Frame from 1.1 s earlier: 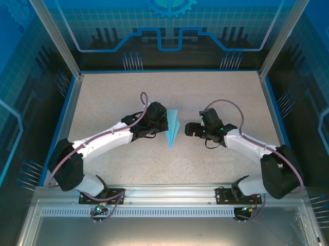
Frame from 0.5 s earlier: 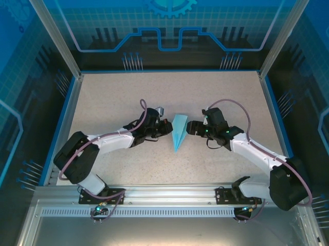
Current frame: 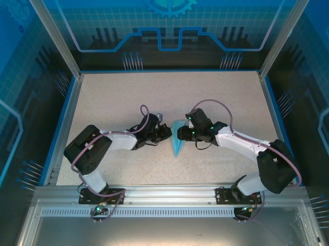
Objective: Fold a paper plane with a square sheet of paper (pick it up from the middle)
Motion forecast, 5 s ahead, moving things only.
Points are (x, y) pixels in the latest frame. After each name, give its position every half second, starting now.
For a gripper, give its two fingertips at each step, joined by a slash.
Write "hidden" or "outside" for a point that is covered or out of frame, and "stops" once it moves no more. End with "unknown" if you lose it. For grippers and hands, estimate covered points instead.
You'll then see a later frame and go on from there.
light blue paper plane: (178, 135) (177, 137) (176, 138) (176, 138) (176, 137) (177, 136) (179, 135) (178, 130) (174, 123) (169, 115) (165, 111)
robot's left gripper: (171, 133)/(171, 133) (170, 135)/(170, 134) (170, 135)/(170, 134) (170, 135)/(170, 135) (169, 135)/(169, 135) (166, 137)/(168, 135) (151, 134)/(158, 129) (148, 136)/(156, 131) (144, 137)/(154, 131) (125, 138)/(141, 130) (118, 139)/(135, 132)
robot's right gripper: (179, 134)/(186, 135) (176, 141)/(183, 141) (173, 143)/(181, 143) (172, 144)/(181, 144) (171, 144)/(179, 144) (179, 141)/(179, 141) (181, 139)/(183, 138) (180, 141)/(183, 140) (180, 138)/(181, 137) (169, 119)/(170, 119) (164, 117)/(166, 117)

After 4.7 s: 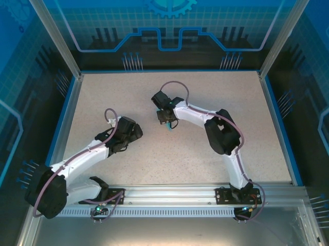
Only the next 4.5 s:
robot's left gripper: (120, 138)/(136, 130) (118, 140)/(135, 132) (118, 140)/(135, 132) (116, 133)/(133, 126) (102, 118)/(120, 112) (102, 121)/(119, 118) (105, 116)/(122, 115) (107, 117)/(123, 116) (108, 114)/(124, 114) unknown
robot's right gripper: (166, 118)/(167, 118) (164, 118)/(166, 117) (163, 117)/(167, 117) (164, 98)/(176, 96) (218, 99)/(237, 102) (225, 120)/(243, 122) (218, 115)/(236, 115) (215, 115)/(233, 114) (215, 115)/(232, 114) unknown

